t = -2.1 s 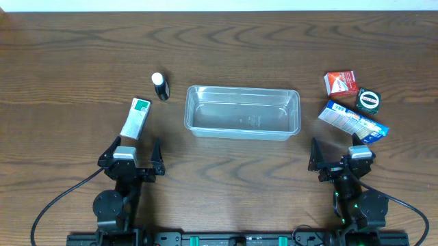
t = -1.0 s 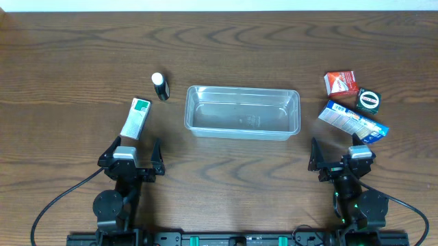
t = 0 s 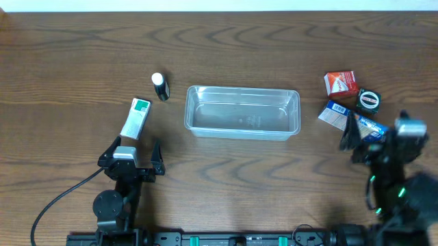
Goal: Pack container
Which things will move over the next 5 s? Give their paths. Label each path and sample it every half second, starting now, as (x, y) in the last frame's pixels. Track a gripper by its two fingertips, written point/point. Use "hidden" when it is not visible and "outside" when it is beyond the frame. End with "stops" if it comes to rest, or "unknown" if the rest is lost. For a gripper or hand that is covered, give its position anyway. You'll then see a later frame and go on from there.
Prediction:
blue and white box: (353, 122) (353, 122) (353, 122) (353, 122) (353, 122) (353, 122) (349, 120) (318, 105) (287, 90) hidden (261, 90)
small dark green box: (368, 100) hidden hidden hidden hidden hidden hidden hidden (370, 91) stops
robot's right gripper: (351, 109)/(399, 110) (334, 69)/(377, 64) (328, 75)/(363, 84) (362, 97)/(369, 132) (357, 100)/(360, 130) (356, 106)/(358, 127) (353, 116)/(353, 117) (358, 90)/(358, 90) (298, 67)/(298, 67) (264, 92)/(264, 92) (258, 93)/(258, 93)

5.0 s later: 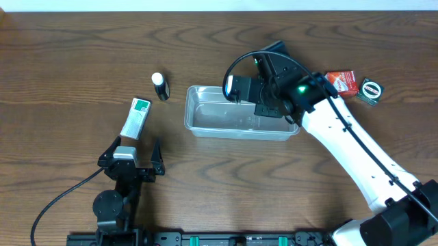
blue and white box: (261, 90) (259, 103) (257, 110) (257, 113) (257, 113) (256, 111) (256, 105) stops
robot's right gripper: (258, 93)/(258, 93) (257, 105)/(257, 105) (257, 113)/(257, 113) (255, 110)/(255, 110) (256, 115)/(256, 104) (254, 118)/(257, 85) (252, 98)/(269, 64) (248, 90)/(261, 79) (264, 77)/(264, 76) (261, 83)/(261, 83) (259, 91)/(259, 91)

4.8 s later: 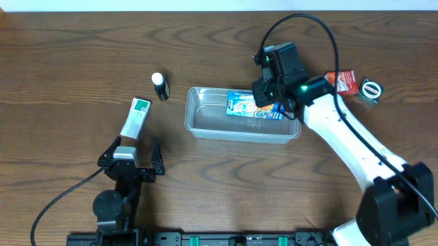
blue and white box: (256, 105) (256, 105) (256, 109) (256, 112) (256, 115) (255, 118) (255, 121) stops
robot's right gripper: (260, 88)/(260, 88) (259, 91)/(259, 91) (259, 94)/(259, 94) (259, 99)/(259, 99) (249, 111)/(249, 111) (245, 112)/(249, 111) (210, 103)/(232, 92) (206, 113)/(206, 113) (214, 118)/(214, 118) (221, 118)/(221, 118) (222, 119)/(222, 119)

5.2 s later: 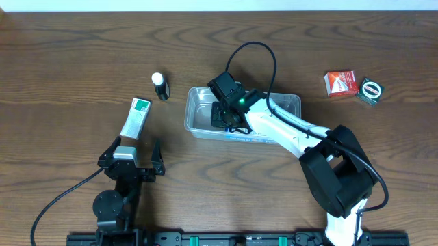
blue and white box: (255, 122) (257, 122) (264, 121) stops
robot's right gripper: (221, 120)/(224, 120) (217, 120)/(228, 121) (208, 114)/(231, 116) (251, 48)/(290, 56) (340, 69)/(355, 95) (343, 64)/(347, 95) (344, 73)/(347, 102) (343, 81)/(355, 109) (381, 34)/(392, 69) (347, 70)/(362, 96) (336, 74)/(351, 99)

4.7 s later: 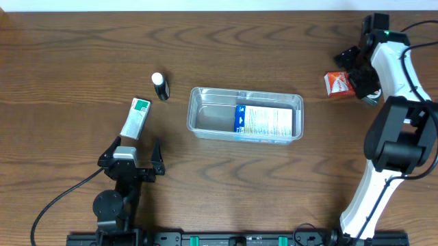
red and white box: (341, 83) (340, 82) (339, 83) (331, 81) (328, 78) (326, 78) (332, 84) (316, 69) (279, 63) (234, 88) (221, 109)
robot's right gripper: (342, 68)/(358, 94) (335, 73)/(351, 97) (332, 76)/(352, 98) (320, 74)/(340, 94) (321, 66)/(339, 85) (318, 70)/(332, 87) (326, 81)/(336, 90) (322, 59)/(335, 67) (270, 64)/(282, 66) (222, 94)/(235, 91) (215, 110)/(231, 107)

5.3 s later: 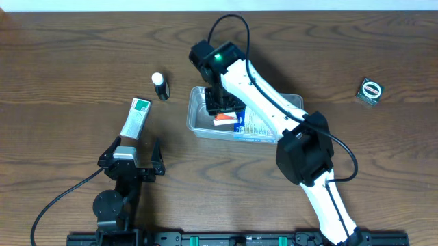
robot's right gripper: (219, 114)/(234, 113) (215, 116)/(231, 115) (216, 119)/(232, 117) (216, 121)/(233, 119) (216, 121)/(235, 119) (215, 122)/(236, 119) (216, 122)/(237, 120) (213, 118)/(235, 115) (221, 116)/(228, 115) (221, 110)/(234, 107) (327, 54)/(356, 63)

